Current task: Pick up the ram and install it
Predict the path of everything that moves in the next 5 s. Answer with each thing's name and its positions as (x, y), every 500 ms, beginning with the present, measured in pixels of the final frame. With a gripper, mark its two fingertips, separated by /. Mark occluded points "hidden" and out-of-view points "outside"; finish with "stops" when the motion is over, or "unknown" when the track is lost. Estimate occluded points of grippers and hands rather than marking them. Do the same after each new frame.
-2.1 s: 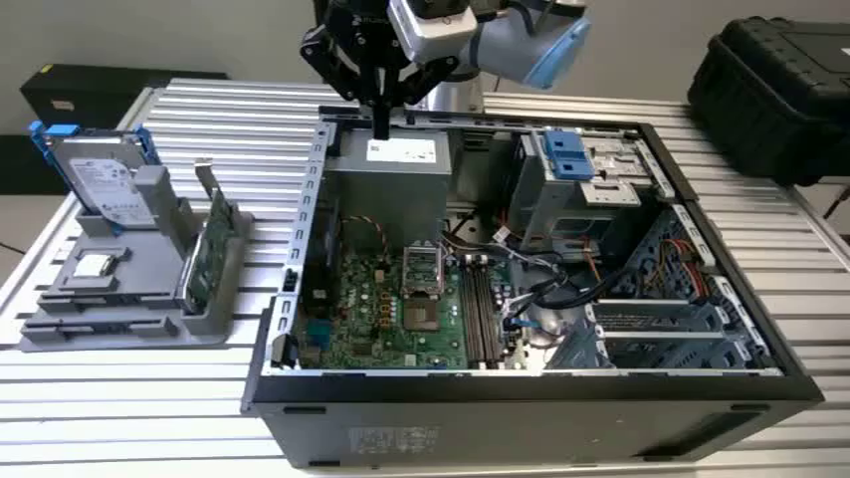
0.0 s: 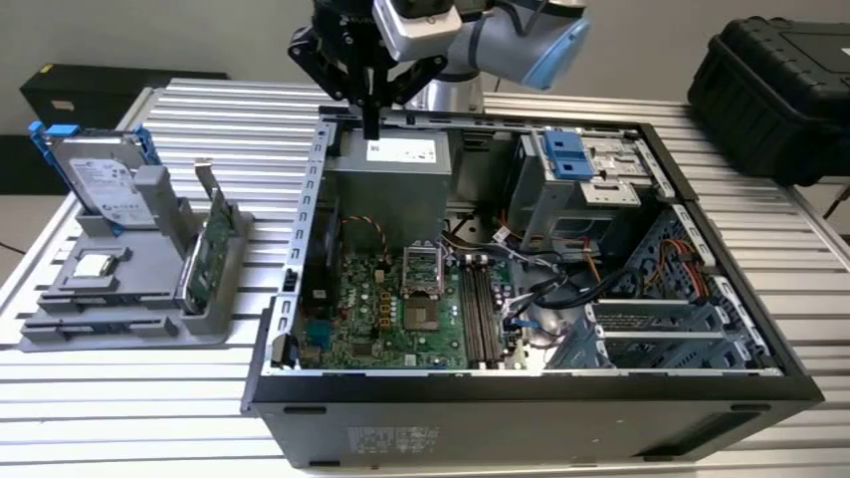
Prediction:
gripper: (370, 134)/(370, 134) (363, 134)/(363, 134) (354, 134)/(354, 134) (345, 134)/(345, 134) (334, 134)/(334, 134) (325, 134)/(325, 134) (317, 135)/(317, 135) (308, 135)/(308, 135) (300, 135)/(300, 135) (291, 136)/(291, 136) (282, 136)/(282, 136)

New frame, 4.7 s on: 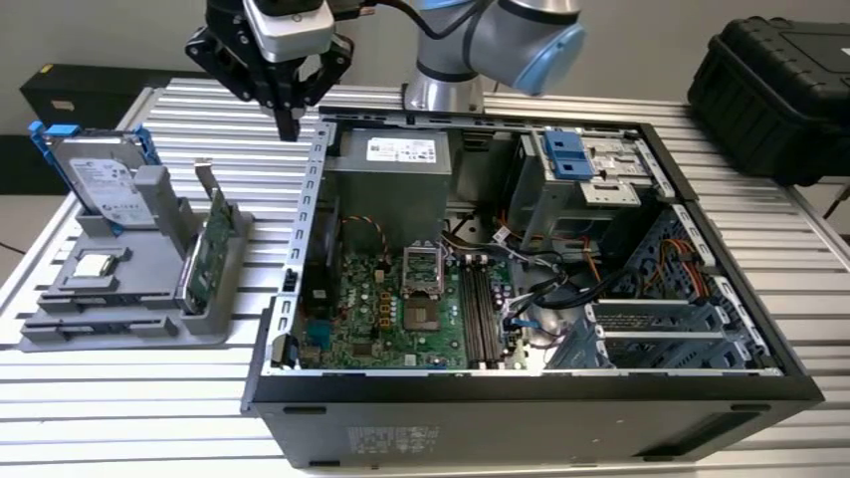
gripper: (287, 136)/(287, 136) (278, 137)/(278, 137) (268, 138)/(268, 138) (257, 138)/(257, 138) (246, 139)/(246, 139) (234, 140)/(234, 140) (223, 141)/(223, 141) (212, 141)/(212, 141) (200, 142)/(200, 142) (188, 143)/(188, 143) (177, 143)/(177, 143)

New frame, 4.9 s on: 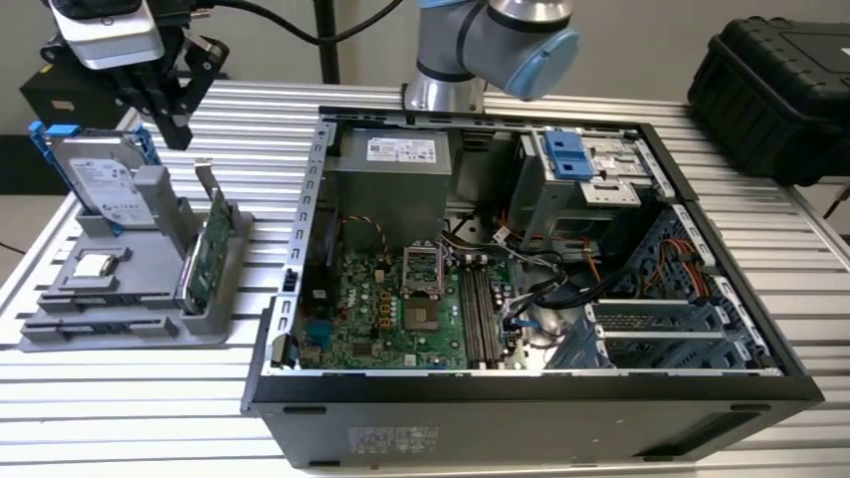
gripper: (179, 143)/(179, 143) (167, 144)/(167, 144) (155, 145)/(155, 145) (145, 145)/(145, 145) (137, 146)/(137, 146) (130, 146)/(130, 146) (122, 147)/(122, 147) (115, 147)/(115, 147) (108, 148)/(108, 148) (99, 148)/(99, 148) (89, 149)/(89, 149)

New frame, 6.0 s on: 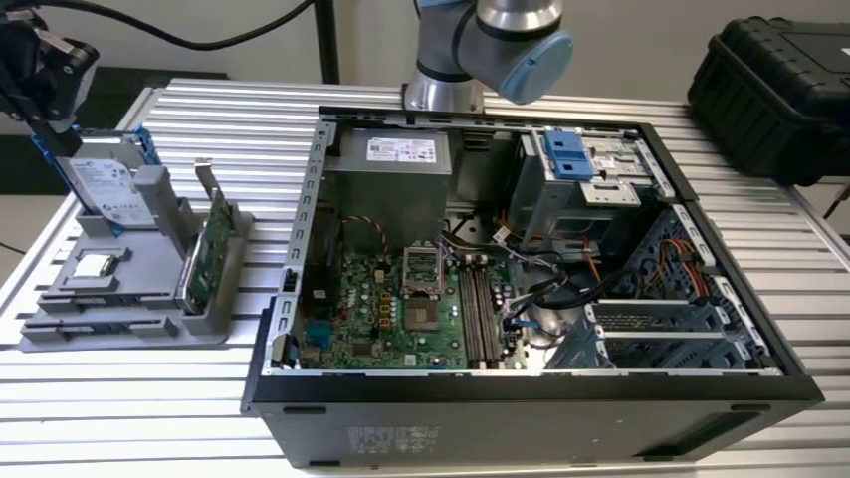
gripper: (66, 150)/(66, 150) (54, 150)/(54, 150) (42, 150)/(42, 150) (31, 150)/(31, 150) (21, 150)/(21, 150) (12, 149)/(12, 149) (5, 149)/(5, 149) stops

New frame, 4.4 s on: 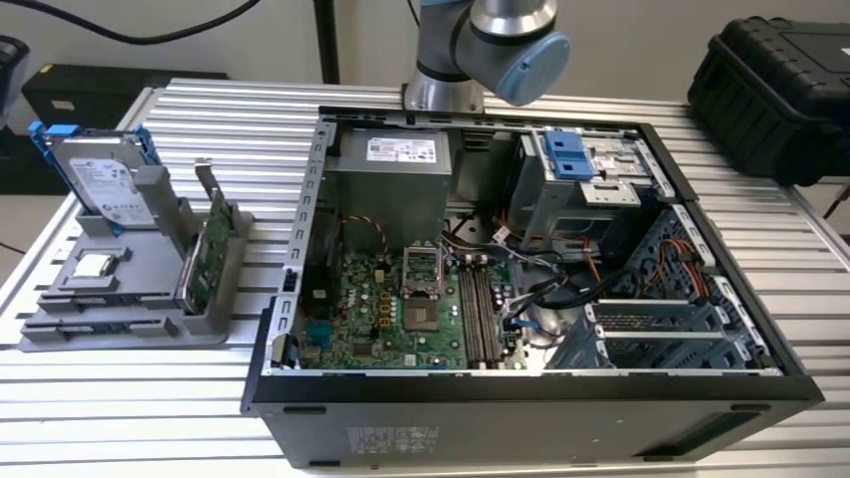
gripper: (5, 150)/(5, 150) (5, 151)/(5, 151) (4, 154)/(4, 154) (1, 157)/(1, 157) outside outside outside outside outside outside outside

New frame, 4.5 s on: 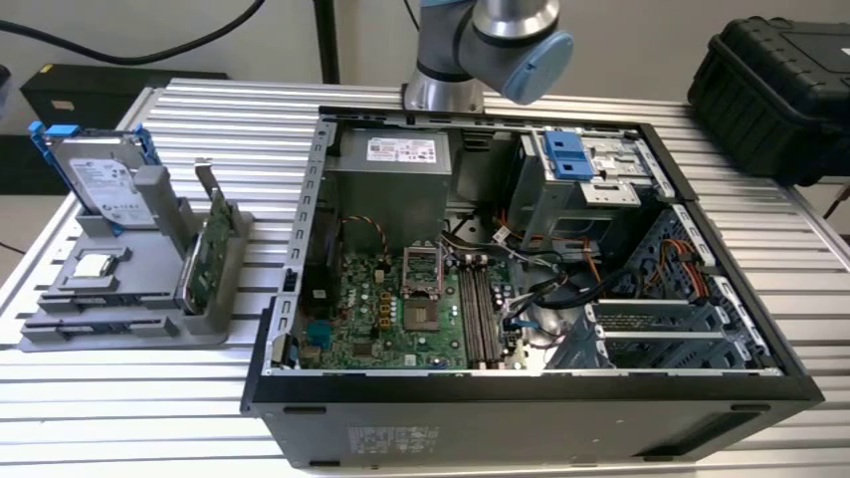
gripper: outside outside outside outside outside outside outside (28, 176)/outside stops

